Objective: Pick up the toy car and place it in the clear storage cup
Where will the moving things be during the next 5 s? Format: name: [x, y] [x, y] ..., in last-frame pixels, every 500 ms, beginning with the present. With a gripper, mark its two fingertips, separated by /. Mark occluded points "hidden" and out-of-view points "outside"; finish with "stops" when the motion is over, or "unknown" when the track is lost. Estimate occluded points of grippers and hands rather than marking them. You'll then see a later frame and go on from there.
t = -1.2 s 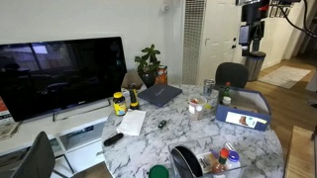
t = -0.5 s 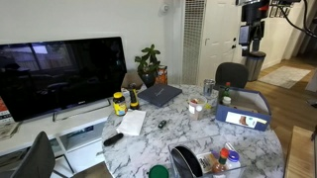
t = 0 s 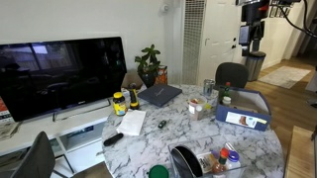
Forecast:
gripper: [255, 51]/[246, 56] [230, 53]/[214, 58] [201, 67]/[184, 74] [194, 75]/[179, 82] [192, 75]/[176, 81] [177, 86]/[162, 88] [173, 107]/[158, 109] [172, 107]/[157, 109] [172, 118]/[158, 117] [173, 123]/[160, 121] [168, 126]/[160, 124]

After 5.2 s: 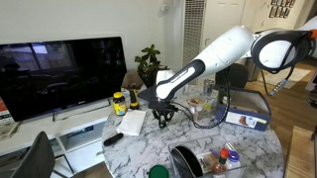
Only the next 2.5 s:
small dark green toy car: [162, 124] [177, 112] [192, 100] [204, 92] [202, 97] [199, 95]
gripper: [166, 126]/[160, 125] [167, 112]/[163, 112] [187, 92]/[183, 92] [209, 91]/[204, 93] [204, 97]/[200, 98] [202, 94]/[197, 95]

